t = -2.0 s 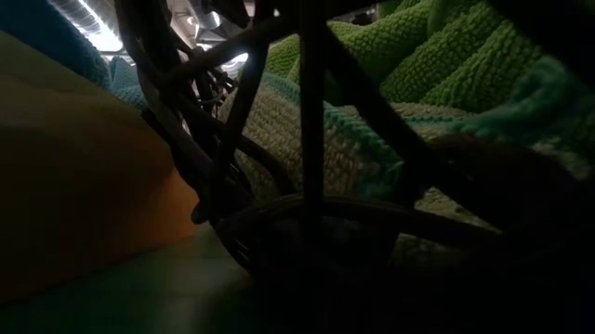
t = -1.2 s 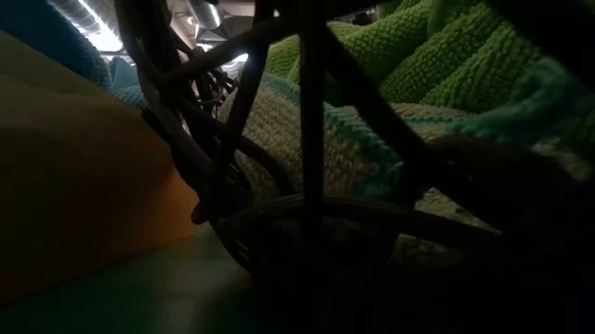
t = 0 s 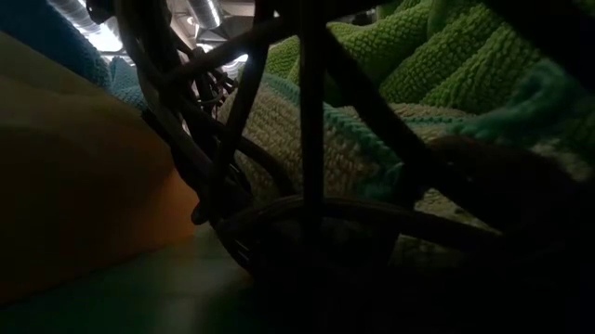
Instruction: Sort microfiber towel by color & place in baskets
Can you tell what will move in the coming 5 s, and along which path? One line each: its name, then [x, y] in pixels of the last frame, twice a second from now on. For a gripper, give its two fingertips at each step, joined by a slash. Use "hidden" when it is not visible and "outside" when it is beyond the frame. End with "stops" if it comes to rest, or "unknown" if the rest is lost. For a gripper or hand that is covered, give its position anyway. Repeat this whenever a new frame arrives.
green microfiber towel: hidden hidden [364, 15] [374, 26] [373, 31] [367, 33] stops

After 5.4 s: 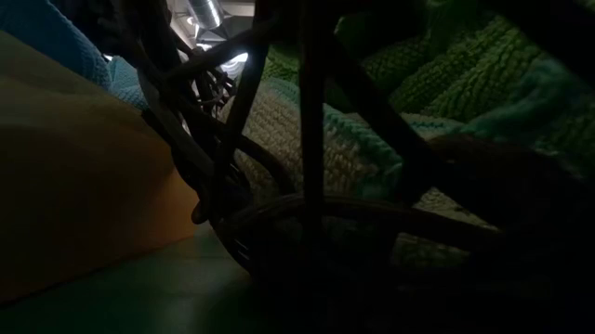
green microfiber towel: [367, 33] [367, 33] [367, 33] [367, 33] [367, 33] [367, 33] [367, 33] [367, 33] [367, 33] [367, 33] [367, 48]
gripper: [104, 74]/[130, 74] [104, 66]/[124, 64] [105, 61]/[121, 56] [106, 61]/[121, 54] outside outside outside outside outside outside outside

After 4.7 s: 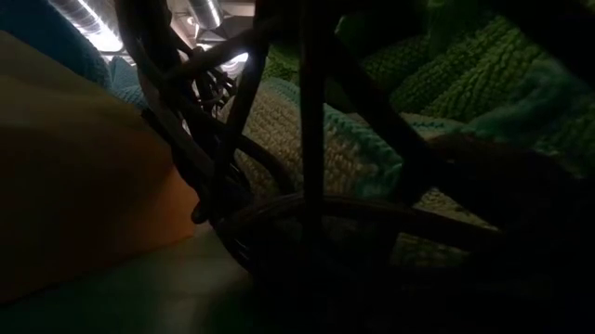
green microfiber towel: [367, 33] [367, 58] [367, 83] stops

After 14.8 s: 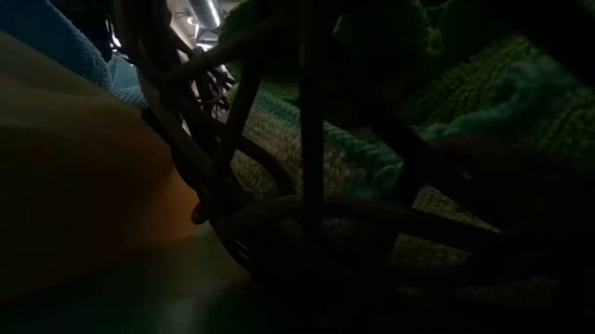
orange microfiber towel: hidden hidden hidden hidden hidden hidden hidden [130, 36] [203, 27] [221, 33] hidden
gripper: outside outside [104, 78]/[120, 77] [104, 75]/[119, 73] [103, 68]/[117, 64] [102, 61]/[115, 56] outside outside outside outside outside

